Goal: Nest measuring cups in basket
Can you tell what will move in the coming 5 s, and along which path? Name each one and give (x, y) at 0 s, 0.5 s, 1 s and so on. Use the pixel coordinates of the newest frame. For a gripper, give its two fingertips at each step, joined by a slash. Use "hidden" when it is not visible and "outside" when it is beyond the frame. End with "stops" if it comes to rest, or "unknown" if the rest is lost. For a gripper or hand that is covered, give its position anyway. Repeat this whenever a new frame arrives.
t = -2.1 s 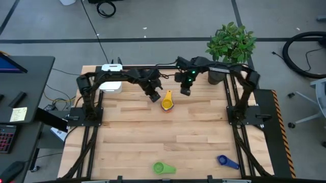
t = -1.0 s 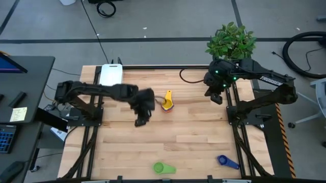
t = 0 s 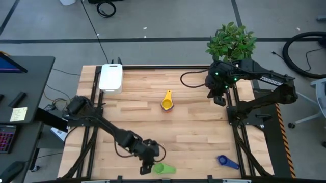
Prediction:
green measuring cup: (164, 168) (164, 168) (164, 168) (164, 168) (164, 167) (164, 167) (164, 167) (164, 167) (164, 167) (164, 167) (166, 160)
robot's left gripper: (154, 162)/(154, 165) (156, 160)/(156, 164) (157, 160)/(158, 163) (159, 164)/(160, 167) (160, 166)/(160, 169) (156, 162)/(156, 164) (156, 163)/(156, 163) (156, 161)/(156, 163) (156, 160)/(157, 165) (158, 161)/(158, 166) (159, 162)/(159, 163)

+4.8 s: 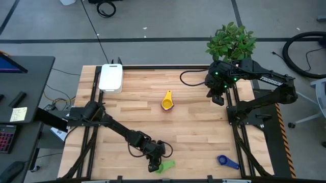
green measuring cup: (164, 167) (169, 149) (168, 117) (166, 100) (166, 99) (166, 98) (167, 98) (167, 99) stops
robot's left gripper: (159, 161)/(159, 165) (163, 153)/(163, 153) (164, 117)/(165, 117) (161, 99)/(162, 99) (163, 99)/(164, 99) (163, 100)/(163, 100) (163, 102)/(165, 102) (163, 103)/(163, 103) (161, 99)/(162, 100) stops

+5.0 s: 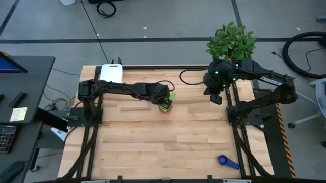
robot's left gripper: (162, 100)/(163, 101) (162, 103)/(163, 104) (162, 103)/(163, 104) (163, 104)/(163, 105) (163, 105)/(163, 105) (162, 99)/(162, 100) (157, 96)/(158, 97) stops
robot's right gripper: (204, 95)/(204, 95) (204, 96)/(204, 95) (204, 96)/(204, 95) (204, 96)/(204, 95) (208, 99)/(208, 99) (214, 107)/(213, 107) (220, 127)/(219, 123) (221, 146)/(219, 143) (225, 160)/(223, 156) (224, 160)/(222, 156) (221, 156)/(221, 156)

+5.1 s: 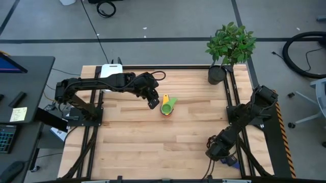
blue measuring cup: (228, 162) (219, 147) (207, 134) (196, 122) (185, 109) (180, 102) (165, 92) (162, 101) (160, 109) (160, 107) (160, 103)
robot's left gripper: (158, 96)/(159, 97) (158, 96)/(159, 97) (158, 96)/(159, 97) (154, 98)/(154, 99) (150, 99)/(150, 100) (146, 99)/(146, 101) (137, 102)/(137, 103) (131, 94)/(131, 96) (128, 92)/(128, 93) stops
robot's right gripper: (220, 155)/(220, 155) (209, 142)/(209, 142) (194, 128)/(194, 128) (184, 112)/(184, 112) (190, 101)/(190, 101) (188, 100)/(189, 100) (173, 95)/(173, 95) (168, 105)/(168, 105) (167, 112)/(167, 113) (168, 109)/(169, 109) (167, 105)/(168, 105)

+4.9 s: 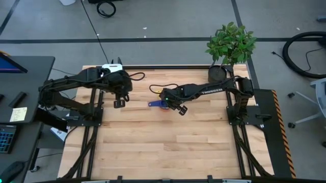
robot's right gripper: (167, 106)/(168, 106) (166, 103)/(166, 104) (168, 102)/(168, 103) (165, 100)/(166, 100) (165, 100)/(166, 101) (165, 100)/(167, 101) (165, 99)/(165, 100) (163, 99)/(165, 101) (163, 99)/(165, 101) (166, 103)/(167, 104) (167, 103)/(168, 103)

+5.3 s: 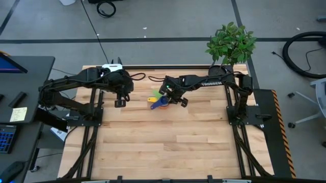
robot's left gripper: (130, 91)/(130, 92) (130, 91)/(130, 92) (130, 91)/(130, 92) (134, 89)/(134, 89) (150, 112)/(150, 112) (159, 118)/(160, 118) (162, 118)/(162, 118) (160, 112)/(160, 112) (160, 108)/(160, 108) (155, 116)/(155, 116) (154, 112)/(154, 112)
robot's right gripper: (166, 102)/(168, 103) (168, 105)/(169, 106) (178, 105)/(179, 105) (179, 96)/(179, 96) (183, 82)/(183, 82) (174, 83)/(174, 83) (170, 88)/(170, 88) (168, 89)/(168, 89) (167, 89)/(167, 89) (167, 88)/(167, 88) (166, 87)/(166, 87)

